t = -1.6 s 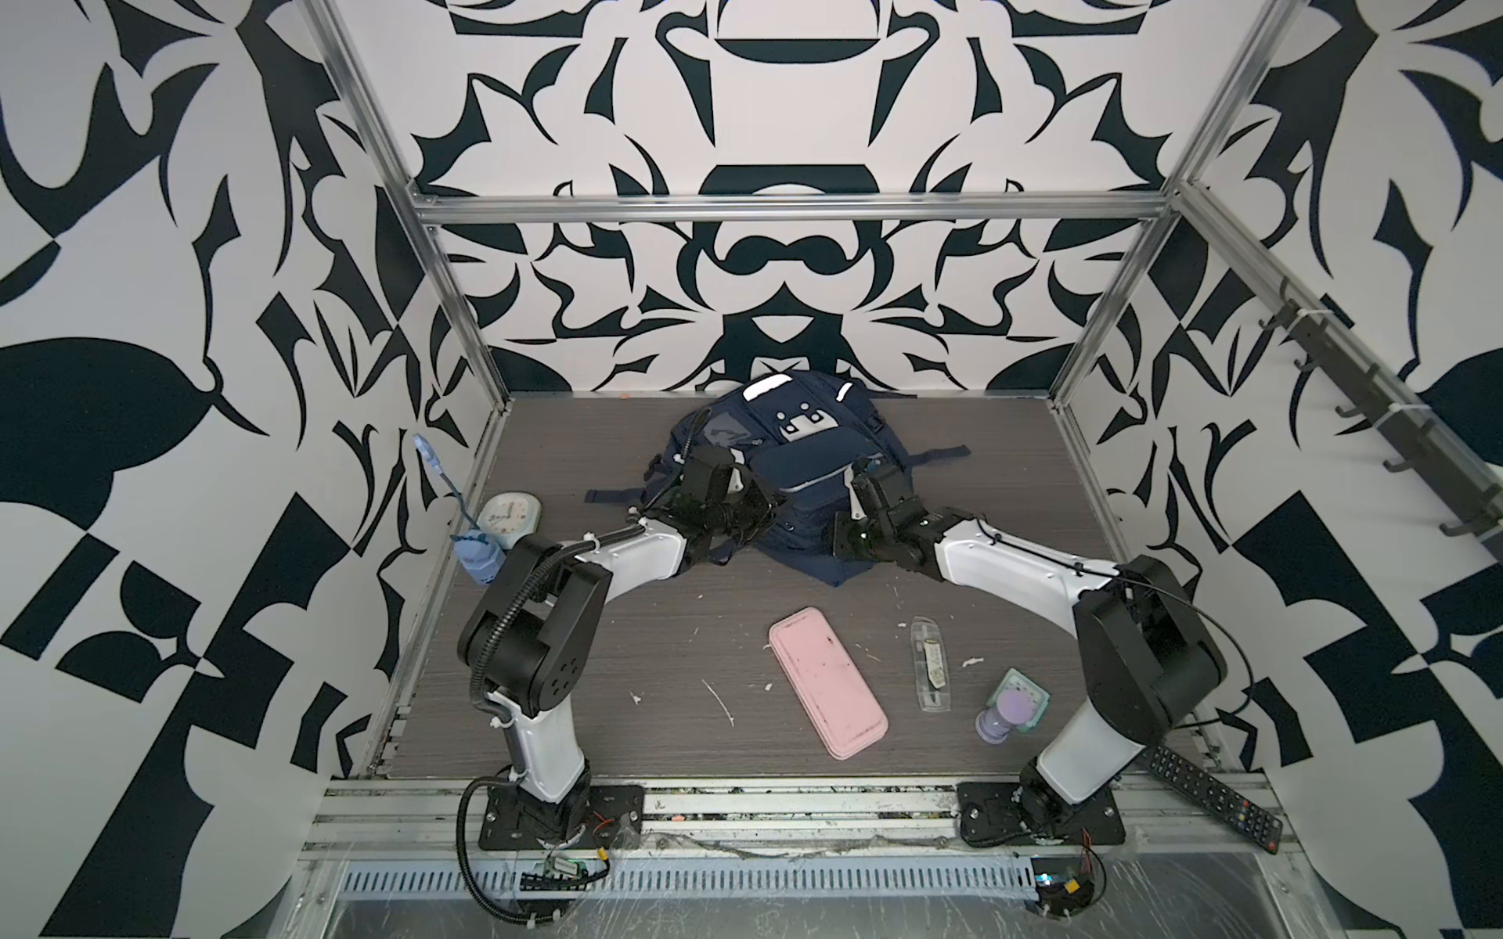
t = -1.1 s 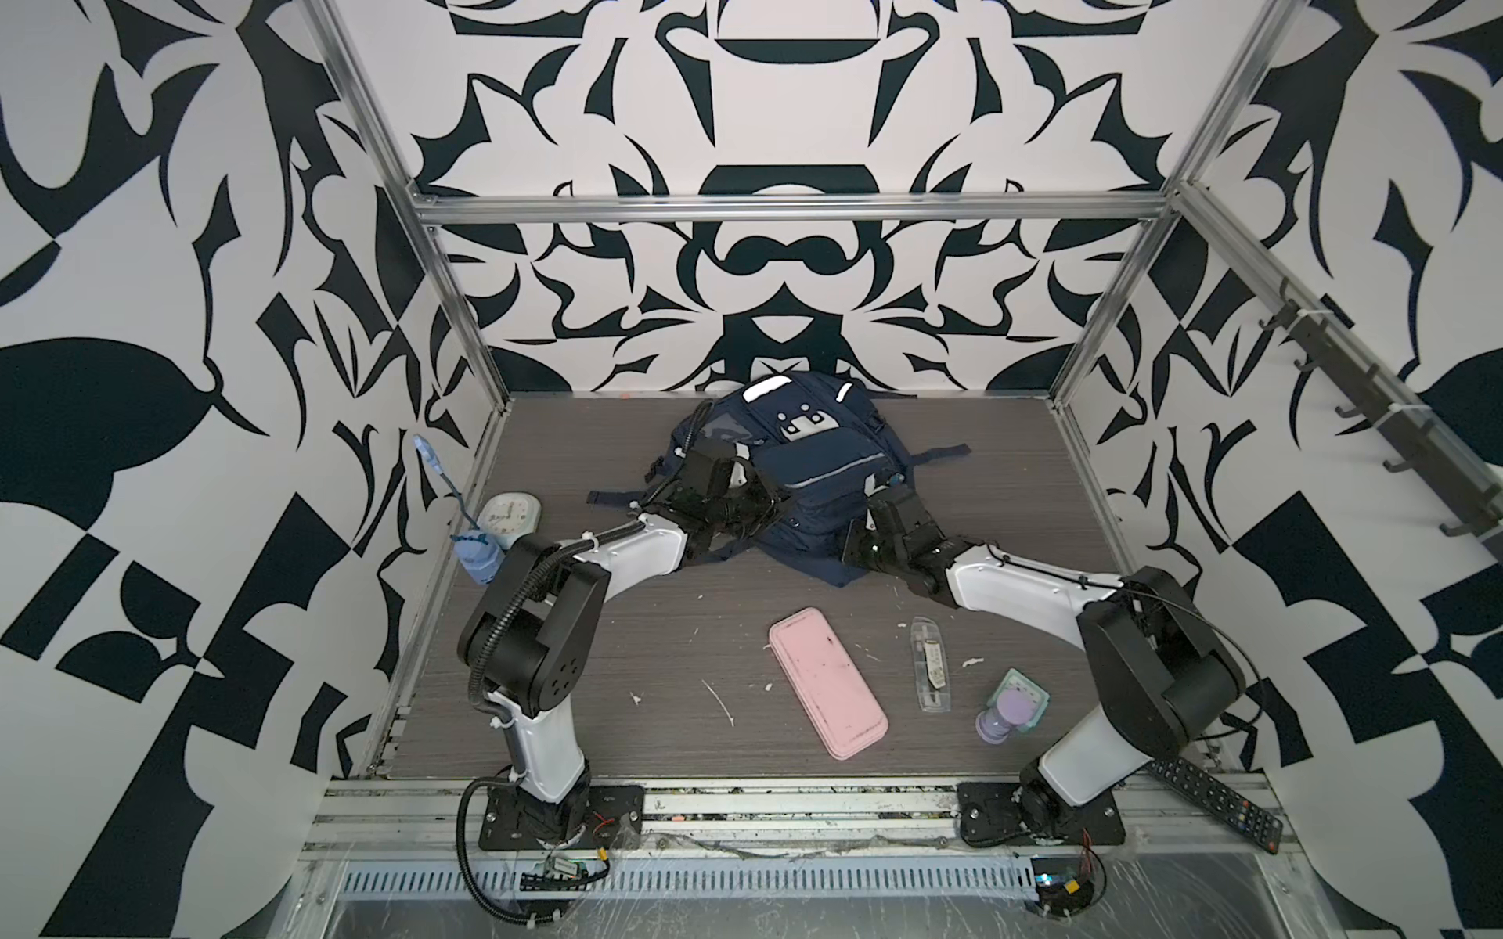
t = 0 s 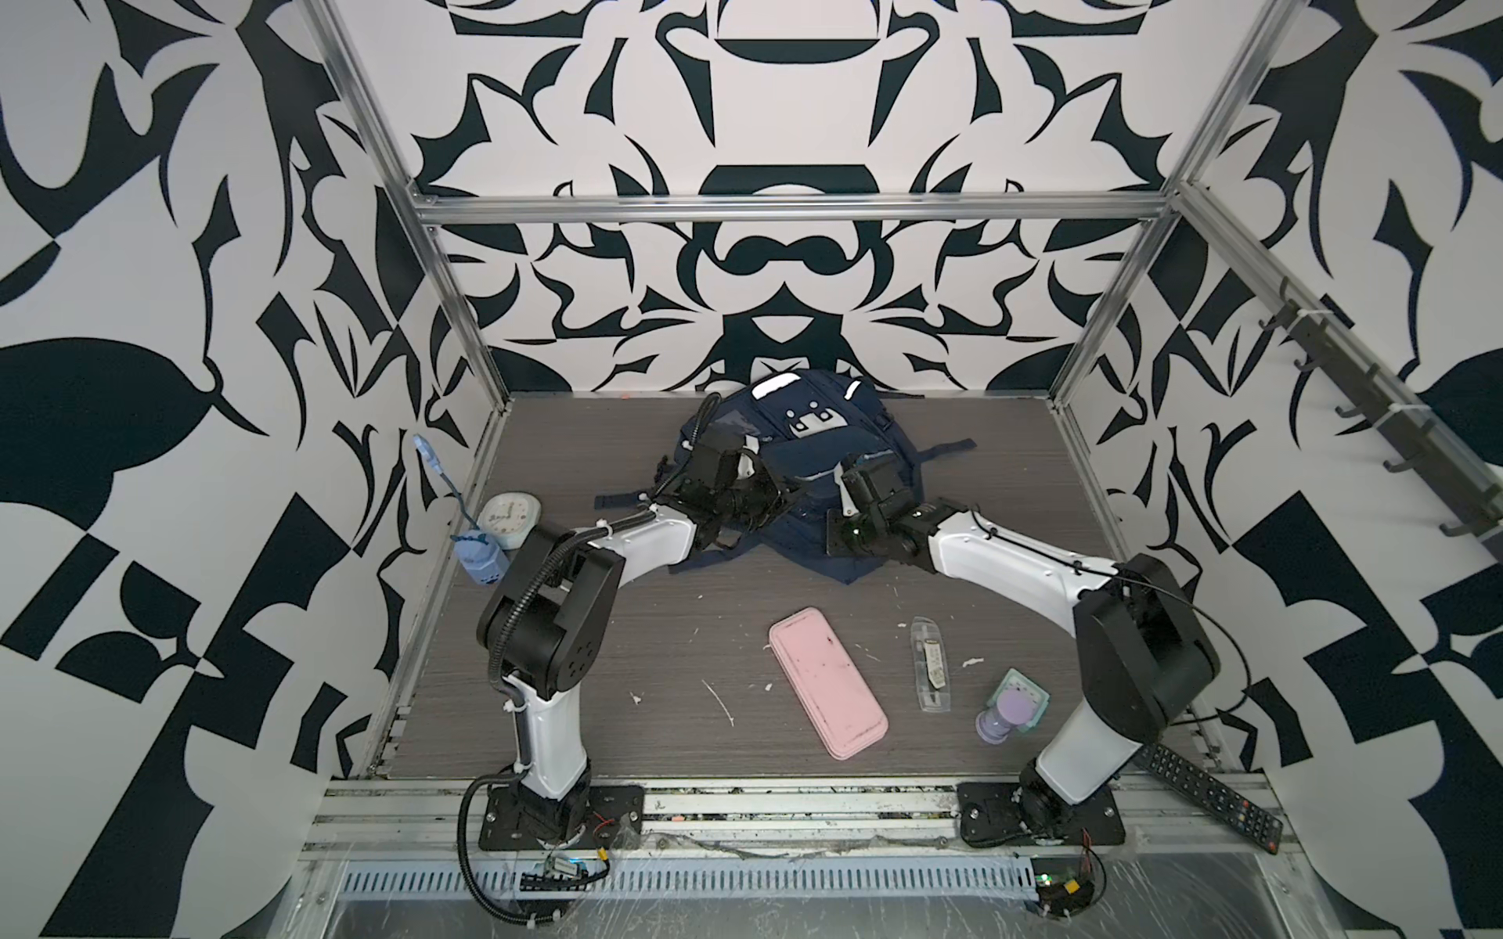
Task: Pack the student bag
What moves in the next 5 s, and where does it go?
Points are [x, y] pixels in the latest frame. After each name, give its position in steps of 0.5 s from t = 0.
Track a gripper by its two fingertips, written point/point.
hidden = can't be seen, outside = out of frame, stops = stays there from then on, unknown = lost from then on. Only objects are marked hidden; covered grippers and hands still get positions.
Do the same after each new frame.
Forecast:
navy blue backpack: [798, 469] [806, 473] [812, 476] [815, 479] [813, 480] [808, 481] [802, 482] [776, 490] [760, 493] [746, 489] [743, 488]
left gripper: [796, 491]/[796, 498] [775, 483]/[775, 490] [753, 481]/[753, 488] [740, 486]/[740, 493] [733, 488]/[733, 495] [724, 486]/[724, 494] [715, 489]/[715, 496] [689, 503]/[689, 510] [676, 529]/[676, 536] [674, 535]/[674, 542] [698, 505]/[694, 522]
right gripper: [827, 540]/[831, 549] [816, 546]/[821, 554] [827, 550]/[831, 557] [841, 551]/[846, 558] [807, 538]/[811, 545] [760, 517]/[765, 524] [746, 510]/[751, 517] [772, 524]/[776, 531] [807, 548]/[812, 555] [813, 529]/[817, 536] [836, 539]/[843, 555]

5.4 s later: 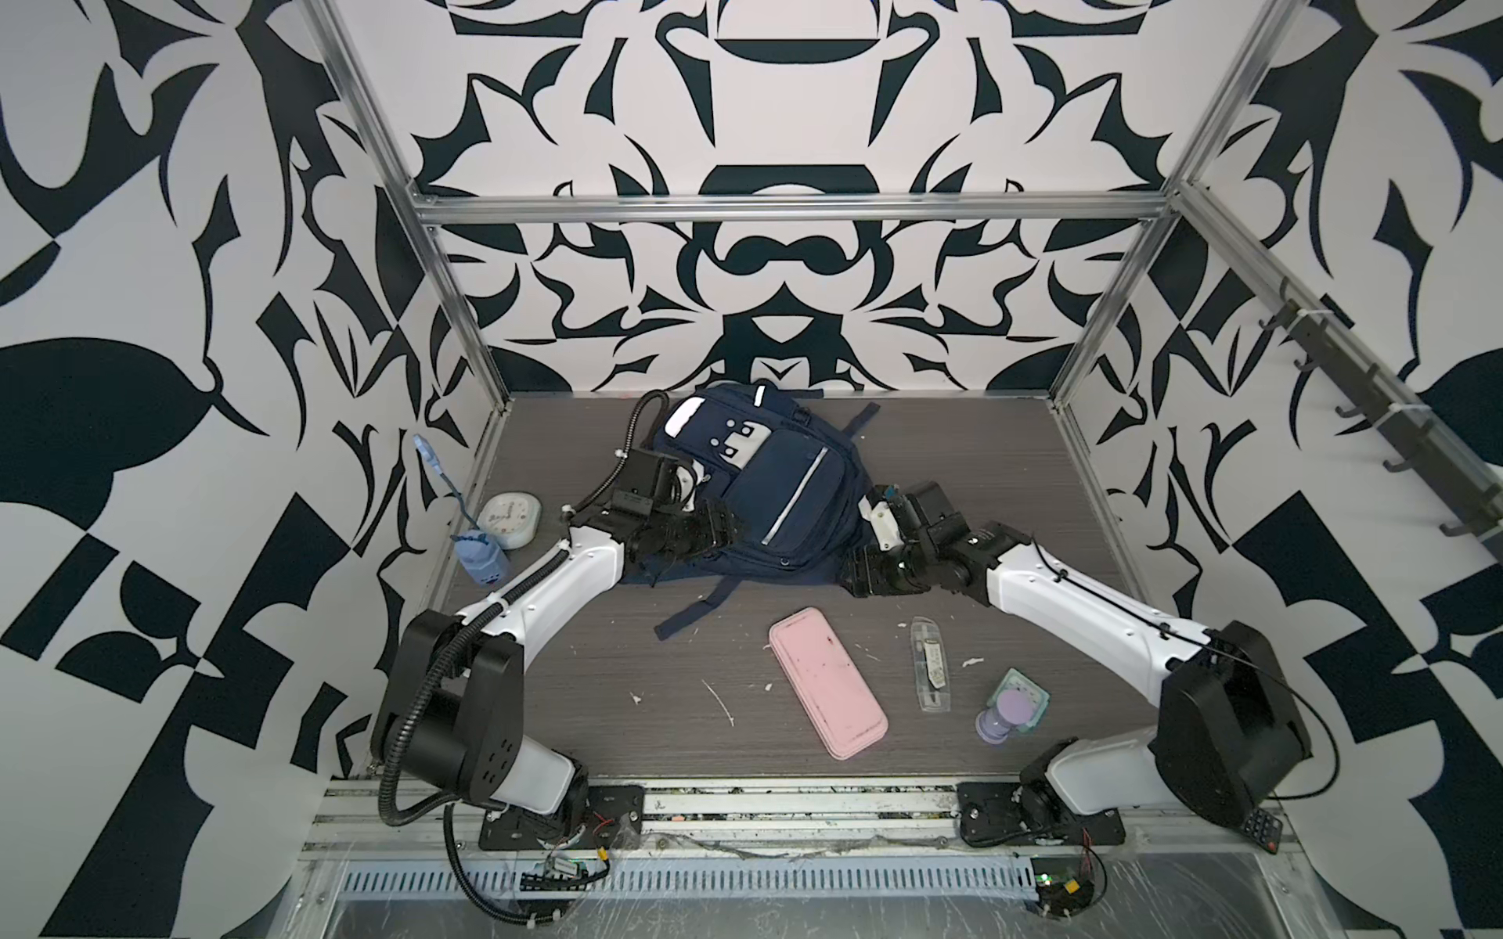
pink pencil case: [827, 681] [827, 681] [827, 681] [824, 683] [813, 681] [808, 678] [803, 675] [798, 672] [800, 666] [823, 636] [857, 593]
left gripper: [735, 521]/[728, 545] [791, 615]/[787, 634] [801, 678]/[805, 697] [798, 676]/[803, 695] [785, 669]/[786, 682] [782, 667]/[782, 678] [781, 662]/[778, 674] [780, 656]/[774, 670] [774, 649]/[763, 668] [783, 625]/[770, 645] [805, 592]/[792, 608]
right gripper: [843, 573]/[853, 592] [838, 631]/[845, 648] [836, 653]/[836, 669] [831, 660]/[829, 676] [822, 658]/[820, 674] [815, 650]/[813, 669] [805, 650]/[804, 668] [794, 650]/[796, 667] [793, 649]/[797, 665] [815, 622]/[821, 639] [850, 579]/[860, 598]

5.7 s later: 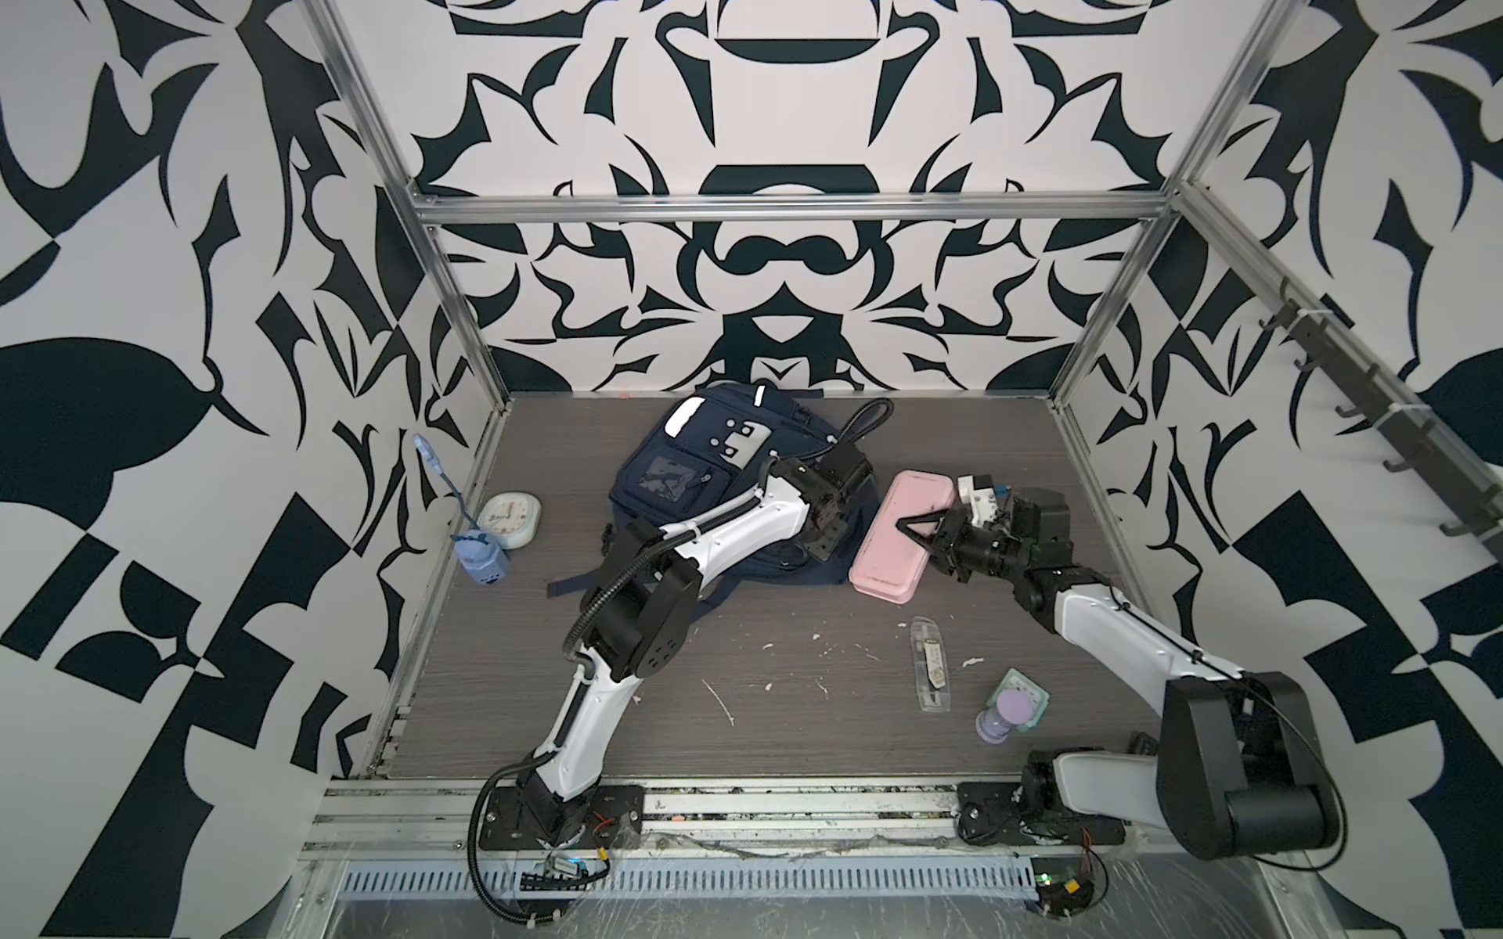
navy blue backpack: [744, 488] [742, 488] [746, 487] [758, 496] [773, 500] [774, 499] stops
pink pencil case: [902, 535] [900, 540] [899, 539] [885, 516] [814, 481] [787, 469] hidden hidden hidden hidden hidden
left gripper: [834, 547]/[822, 559] [829, 549]/[822, 557] [824, 510]/[817, 515] [791, 469]/[783, 473] [785, 462]/[778, 467] [787, 462]/[780, 467] [789, 460]/[782, 465] [787, 462]/[780, 467] [787, 463]/[780, 467] [805, 466]/[798, 470] [820, 476]/[809, 483]
right gripper: [897, 521]/[911, 542] [895, 526]/[909, 547] [894, 523]/[908, 544] [880, 502]/[894, 523] [812, 471]/[826, 490] [797, 468]/[809, 487] [794, 465]/[806, 484] [801, 470]/[813, 491] [807, 478]/[818, 499] [836, 509]/[846, 530] [857, 561]/[865, 582]

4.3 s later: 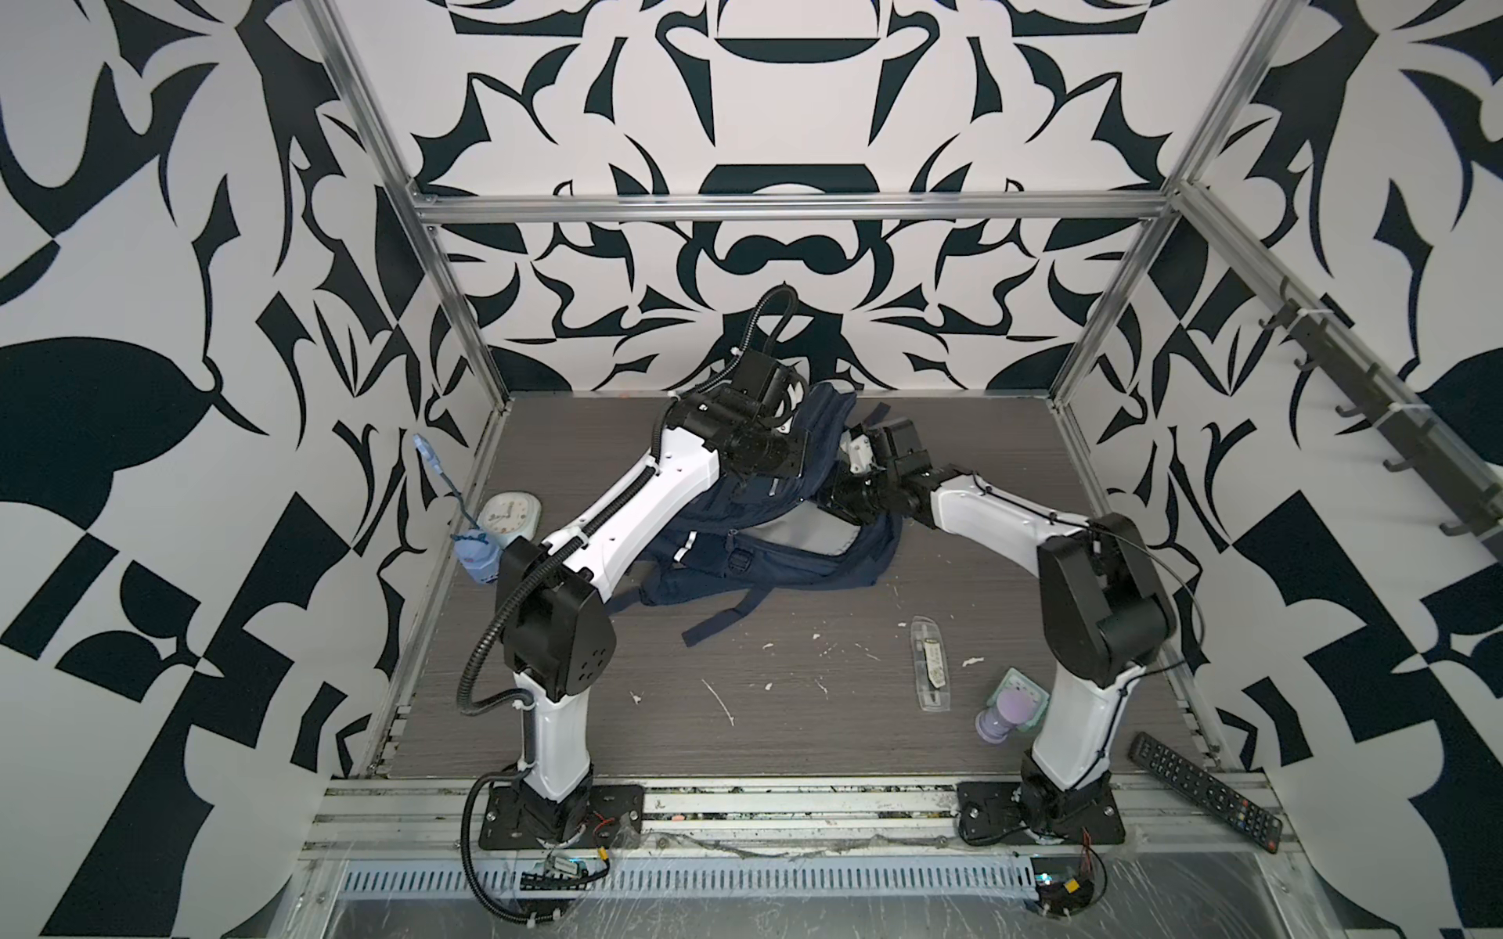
left gripper: [794, 465]/[787, 469] [827, 467]/[820, 472] [805, 493]/[789, 505] [721, 512]/[714, 531] [707, 512]/[704, 525] stops
right gripper: [817, 491]/[829, 512] [874, 547]/[881, 568] [824, 589]/[834, 610] [777, 547]/[787, 568] [744, 541]/[755, 560] [734, 538]/[745, 555] [727, 545]/[739, 562] [725, 547]/[735, 562] [723, 547]/[733, 560] [728, 546]/[737, 556] [733, 542]/[743, 551]

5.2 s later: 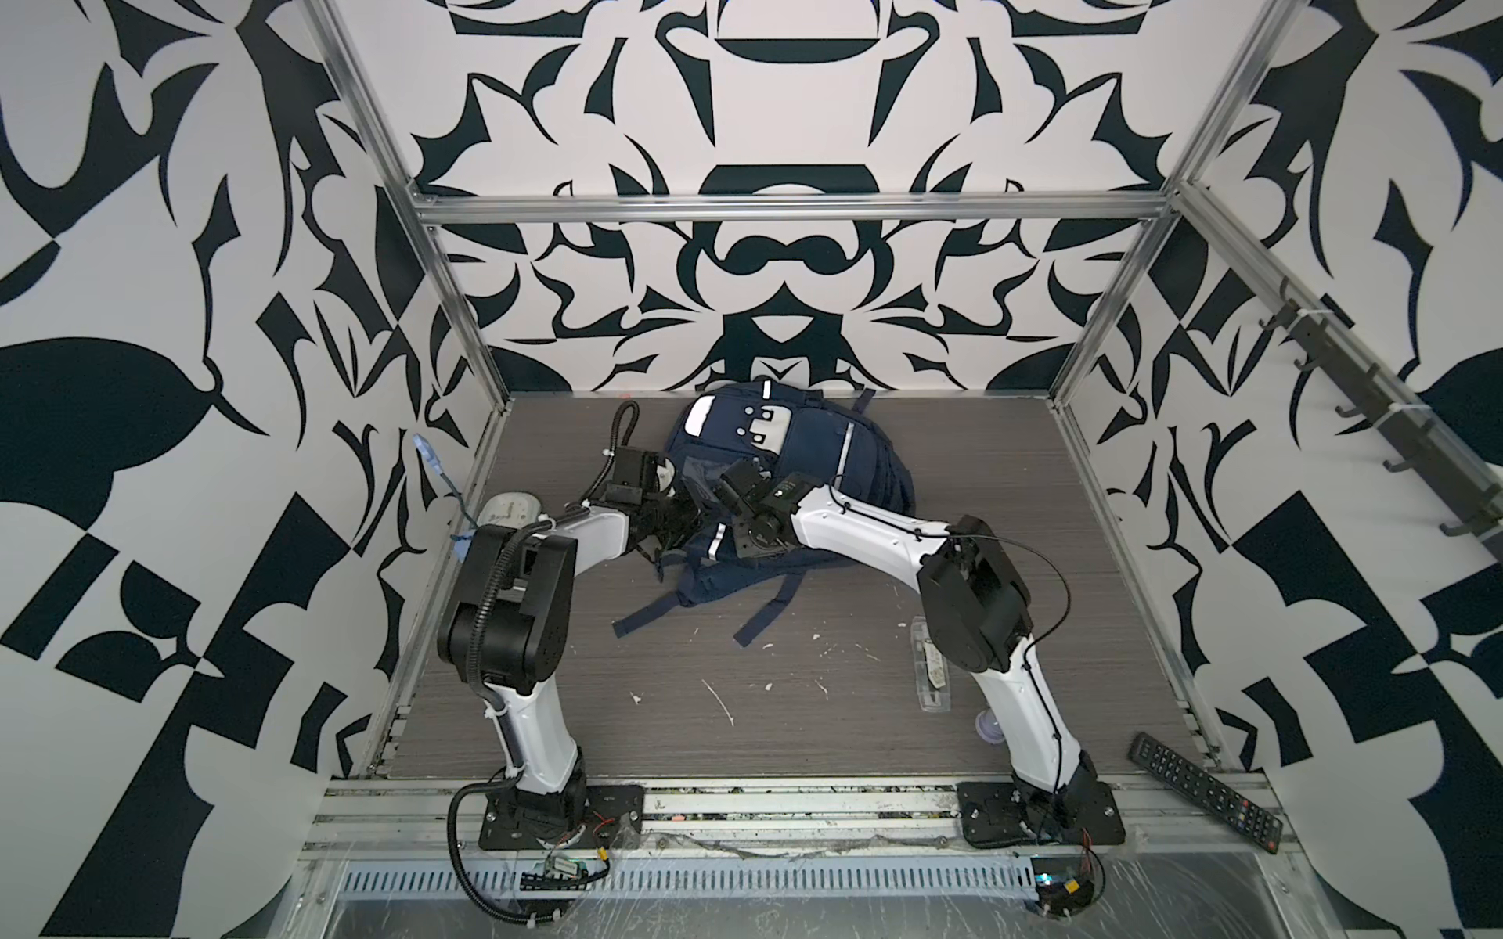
left gripper: [702, 516]/[702, 523] [707, 521]/[707, 528] [707, 521]/[707, 528] [707, 521]/[707, 528] [705, 519]/[705, 526] [693, 517]/[693, 524] [681, 513]/[681, 520] [676, 498]/[676, 505] [674, 486]/[674, 493] [715, 517]/[710, 536] [730, 544]/[723, 561]
right gripper: [735, 540]/[744, 549] [747, 547]/[754, 554] [751, 546]/[758, 554] [749, 545]/[756, 552] [760, 544]/[767, 551] [793, 541]/[800, 548] [839, 539]/[846, 546] [851, 540]/[858, 548] [788, 562]/[797, 571] [761, 568]/[770, 577] [759, 568]/[766, 575]

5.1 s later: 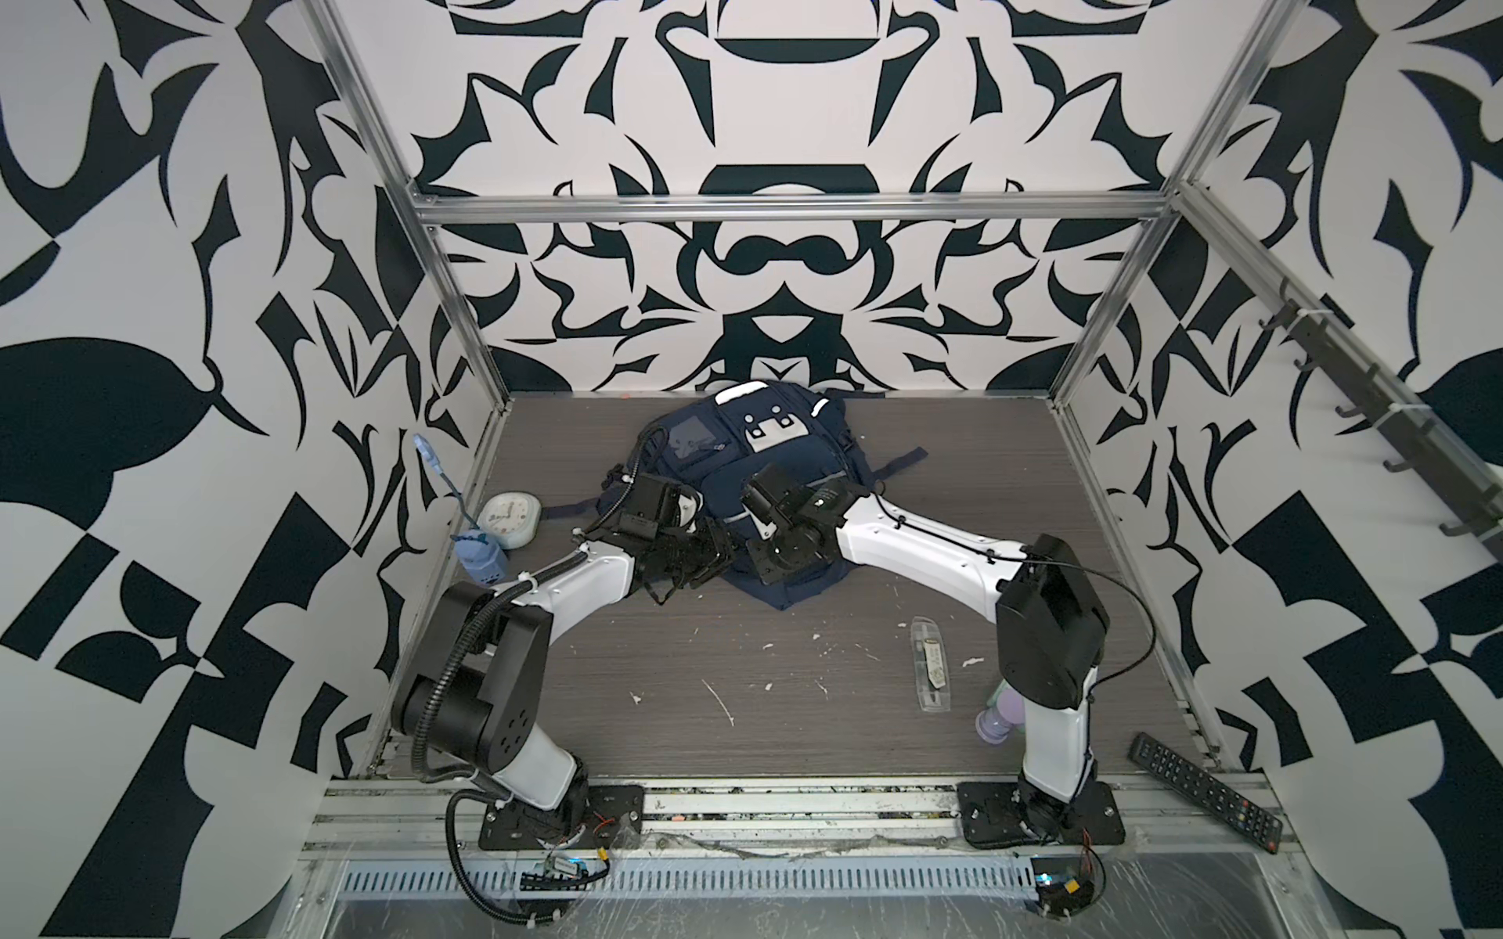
left gripper: [733, 549]/[726, 566] [736, 550]/[731, 562] [718, 543]/[716, 552] [695, 535]/[693, 542] [688, 516]/[686, 523] [695, 501]/[692, 511] [714, 516]/[709, 533] [728, 535]/[723, 549] [717, 529]/[713, 539] [701, 526]/[698, 534] [698, 526]/[695, 533]
right gripper: [759, 568]/[766, 575] [759, 569]/[767, 576] [774, 564]/[781, 571] [799, 552]/[806, 559] [798, 552]/[806, 559] [779, 559]/[788, 566] [766, 566]/[775, 573] [754, 566]/[763, 573] [778, 555]/[788, 562] [825, 535]/[834, 542] [838, 523]/[848, 531]

